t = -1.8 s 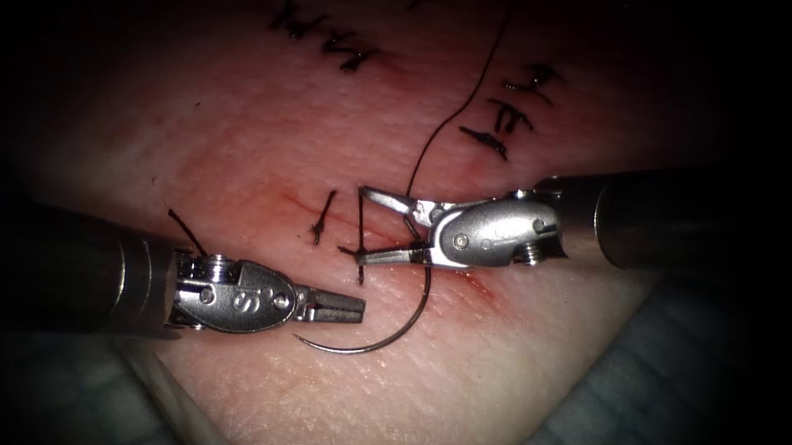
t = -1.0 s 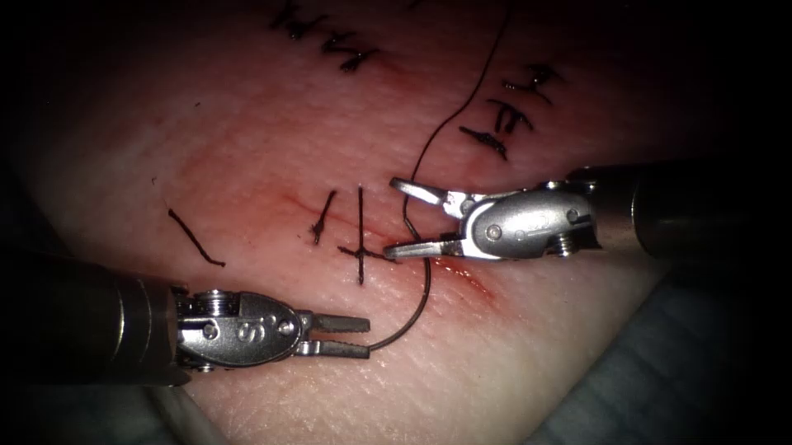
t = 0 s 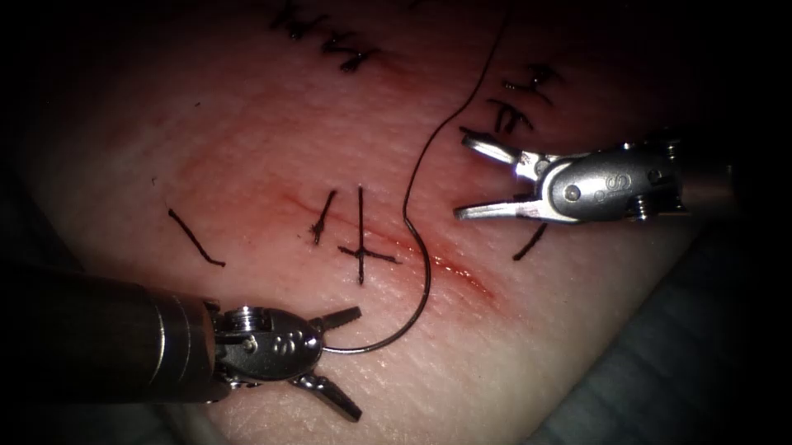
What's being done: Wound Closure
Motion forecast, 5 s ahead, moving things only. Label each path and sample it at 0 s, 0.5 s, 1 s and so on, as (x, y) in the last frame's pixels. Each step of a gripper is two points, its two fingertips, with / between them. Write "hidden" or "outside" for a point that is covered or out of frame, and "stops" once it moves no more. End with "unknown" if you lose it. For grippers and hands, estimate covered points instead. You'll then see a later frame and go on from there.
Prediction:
curved suture needle: (391, 309) (392, 313) (404, 318) (401, 308) (395, 267) (400, 222) (423, 204) (437, 211) (437, 213) (441, 214) (443, 218)
black suture thread: (460, 108) (460, 109) (471, 116) (467, 109) (441, 77) (427, 48) (447, 42) (460, 49) (457, 51) (466, 51) (463, 53)
left gripper: (360, 313)/(361, 417) (376, 334)/(376, 407) (379, 354)/(381, 390) (375, 353)/(376, 374) (371, 315)/(374, 339) (368, 271)/(376, 289) (379, 249)/(387, 260) (392, 254)/(398, 263) (392, 257)/(398, 266) (393, 258)/(400, 267) (386, 245)/(399, 301)
right gripper: (463, 138)/(455, 214) (465, 143)/(457, 216) (464, 147)/(456, 222) (468, 166)/(461, 242) (496, 156)/(476, 228) (506, 148)/(475, 208) (488, 146)/(449, 197) (463, 132)/(416, 180) (451, 131)/(404, 174) (453, 145)/(411, 181) (449, 148)/(427, 166)

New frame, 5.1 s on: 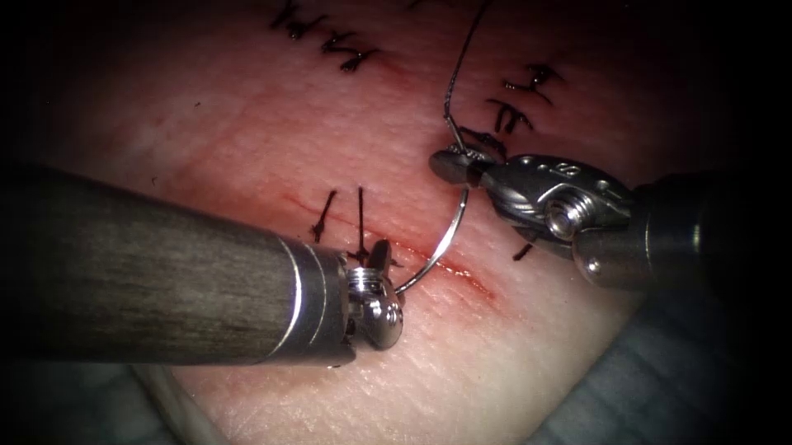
curved suture needle: (443, 219) (449, 208) (469, 234) (490, 261) (510, 288) (508, 247) (507, 215) (505, 207) (484, 198) (450, 182) (435, 178)
black suture thread: (462, 53) (473, 42) (505, 64) (536, 87) (568, 109) (555, 86) (550, 71) (551, 69) (530, 72) (494, 74) (478, 79)
left gripper: (384, 241)/(398, 309) (360, 199)/(395, 329) (353, 201)/(378, 314) (346, 204)/(361, 298) (339, 206)/(344, 283) (386, 265)/(388, 296) (419, 287)/(420, 299) (424, 292)/(425, 304) (418, 300)/(418, 312) (410, 306)/(410, 318) (406, 309)/(406, 321)
right gripper: (448, 148)/(431, 162) (455, 127)/(441, 140) (471, 150)/(459, 166) (487, 173)/(478, 192) (502, 195)/(496, 219) (497, 164)/(491, 188) (497, 134)/(491, 158) (497, 122)/(492, 147) (475, 122)/(470, 146) (440, 122)/(434, 144) (423, 127)/(417, 148)

